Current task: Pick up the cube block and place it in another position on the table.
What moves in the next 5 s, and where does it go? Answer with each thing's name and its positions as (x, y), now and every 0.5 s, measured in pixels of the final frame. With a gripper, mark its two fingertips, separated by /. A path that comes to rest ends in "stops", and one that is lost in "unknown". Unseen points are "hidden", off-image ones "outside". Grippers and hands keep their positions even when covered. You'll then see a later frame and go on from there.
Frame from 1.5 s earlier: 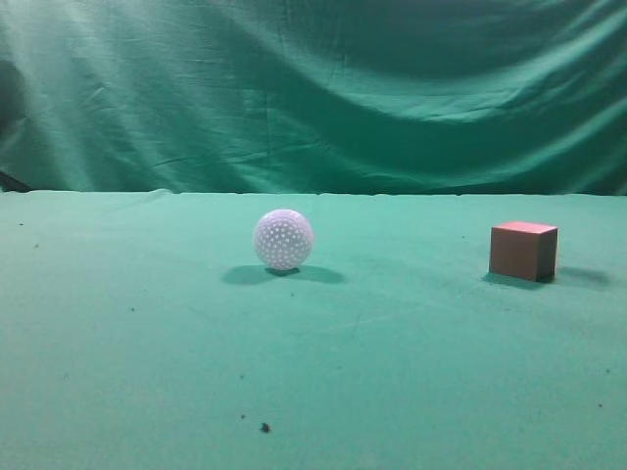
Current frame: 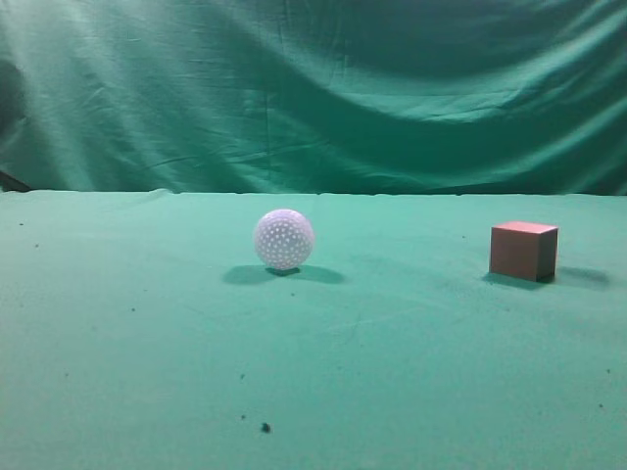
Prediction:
red cube block: (523, 251) (523, 251) (523, 251) (530, 248) (476, 140) (471, 188) (466, 211) stops
black robot gripper: outside outside (513, 175)/(619, 183) (511, 248)/(561, 249) (459, 146)/(498, 143) (455, 193)/(490, 191) (467, 141)/(491, 141) outside outside outside outside

